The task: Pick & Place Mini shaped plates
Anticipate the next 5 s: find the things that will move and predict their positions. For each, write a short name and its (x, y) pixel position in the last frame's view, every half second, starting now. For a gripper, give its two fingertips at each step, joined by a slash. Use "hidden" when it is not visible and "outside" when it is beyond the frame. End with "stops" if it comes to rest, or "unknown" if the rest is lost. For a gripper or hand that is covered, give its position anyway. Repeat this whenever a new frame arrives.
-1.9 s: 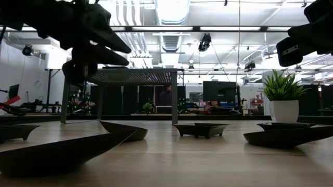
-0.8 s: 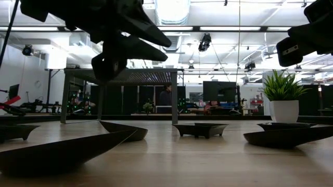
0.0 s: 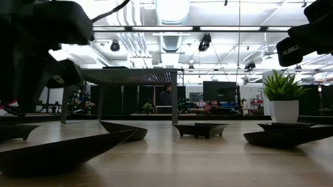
black square footed plate: (9, 132) (9, 132) (5, 133) (2, 134) (1, 134) (1, 134) (1, 132) (49, 94) (109, 48) (118, 44) (125, 51)
robot's left gripper: (28, 106)/(13, 100) (40, 116)/(29, 115) (28, 125)/(15, 124) (12, 126)/outside (7, 127)/outside (3, 133)/outside outside (36, 100)/(36, 100) (116, 45)/(116, 45) (115, 39)/(115, 39) (121, 47)/(121, 47)

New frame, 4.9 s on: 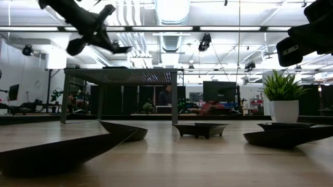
black square footed plate: (121, 50) (141, 55) (153, 60) (155, 64) (155, 66) stops
robot's left gripper: (115, 49)/(115, 49) (137, 54)/(137, 54) (147, 61)/(148, 60) (147, 63)/(148, 61) (146, 63)/(148, 59) (141, 38)/(142, 33) (110, 4)/outside (42, 2)/outside outside outside outside

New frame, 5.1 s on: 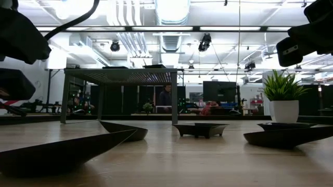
black square footed plate: hidden hidden hidden hidden (50, 66) (114, 43) (146, 40) (155, 48) (156, 56) (155, 62) (155, 65)
robot's left gripper: outside outside outside outside (26, 62)/(26, 61) (114, 32)/(114, 31) (139, 36)/(139, 36) (146, 47)/(146, 47) (146, 54)/(146, 54) (145, 59)/(145, 59) (145, 59)/(146, 58)

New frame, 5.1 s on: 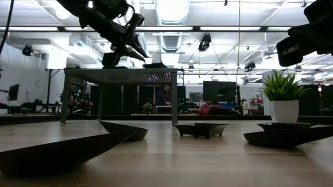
black teardrop plate: (125, 131) (125, 131) (125, 131) (125, 131) (125, 131) (126, 132) (127, 132) (130, 132) (131, 133) (127, 111) (121, 83)
robot's left gripper: (144, 60)/(146, 57) (149, 48)/(151, 44) (150, 23)/(151, 17) (126, 33)/(128, 26) (121, 92)/(125, 86) (112, 124)/(116, 119) (103, 132)/(107, 126) (111, 128)/(116, 122) (115, 135)/(120, 129) (123, 129)/(124, 129) (133, 95)/(133, 95)

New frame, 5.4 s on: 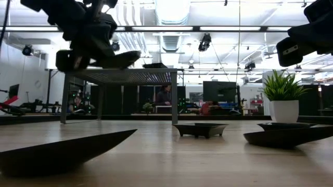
black teardrop plate: (117, 60) (118, 56) (119, 52) (125, 63) (127, 69) (127, 68) (126, 68) (126, 68) (126, 68) (126, 68) hidden
robot's left gripper: (119, 64)/(119, 64) (119, 47)/(119, 47) (116, 52)/(116, 52) (124, 66)/(124, 66) (124, 70)/(124, 70) (123, 71)/(125, 70) (125, 54)/(128, 52) (132, 19)/(134, 15) (151, 9)/(152, 7) (158, 58)/(158, 58) (159, 112)/(159, 112)

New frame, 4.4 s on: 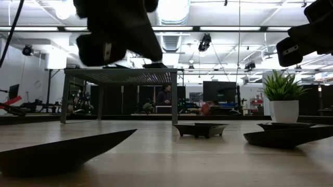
black teardrop plate: (56, 153) (56, 153) (56, 153) (59, 153) (68, 147) (76, 142) (85, 140) (89, 140) (89, 140) (84, 139) (97, 139)
robot's left gripper: (158, 54)/(158, 54) (169, 80)/(169, 80) (132, 96)/(132, 96) (69, 99)/(69, 99) outside outside (42, 130)/(42, 130) (144, 68)/(144, 68) (149, 106)/(149, 106) (108, 142)/(108, 142) (40, 148)/(40, 148)

